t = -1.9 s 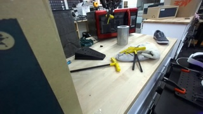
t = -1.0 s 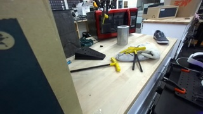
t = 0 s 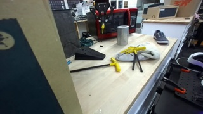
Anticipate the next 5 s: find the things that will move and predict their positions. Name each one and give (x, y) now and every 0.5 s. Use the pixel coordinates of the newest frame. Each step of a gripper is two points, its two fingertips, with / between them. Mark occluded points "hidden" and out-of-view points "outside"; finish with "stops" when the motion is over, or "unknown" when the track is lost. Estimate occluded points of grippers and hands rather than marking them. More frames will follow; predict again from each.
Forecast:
small yellow T-handle hex key: (103, 31) (99, 34) (96, 37) (94, 41) (94, 44) (95, 44) (94, 43) (95, 43) (97, 44) (98, 45) (98, 45)
gripper: (105, 27)/(102, 27) (101, 29)/(98, 29) (98, 33)/(96, 33) (96, 37)/(94, 37) (96, 40)/(93, 40) (97, 41)/(94, 41) (96, 39)/(94, 39) (96, 39)/(94, 40) (98, 40)/(96, 40) (100, 40)/(98, 41) (100, 41)/(98, 41)

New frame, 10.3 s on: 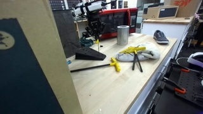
gripper: (99, 41)/(97, 42) (99, 41)/(97, 42) (99, 41)/(97, 42) (99, 41)/(97, 42) (99, 42)/(97, 42) (100, 43)/(98, 43) (100, 43)/(98, 43) (104, 44)/(96, 45) (105, 43)/(94, 45) (100, 45)/(96, 45) (98, 44)/(96, 45)

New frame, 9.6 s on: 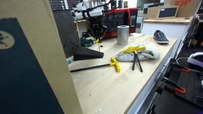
gripper: (100, 43)/(98, 43) (100, 43)/(98, 43) (100, 44)/(98, 44) (101, 45)/(98, 45) (104, 42)/(94, 42) (104, 39)/(91, 40) (105, 36)/(92, 36) (107, 32)/(95, 34) (109, 28)/(99, 30) (110, 25)/(102, 26) (113, 22)/(106, 23)

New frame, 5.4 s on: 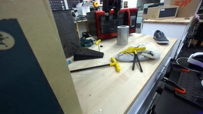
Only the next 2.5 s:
gripper: (115, 19)/(108, 21) (117, 16)/(111, 17) (120, 14)/(114, 15) (123, 12)/(117, 12) (124, 12)/(119, 11) (124, 12)/(119, 12)

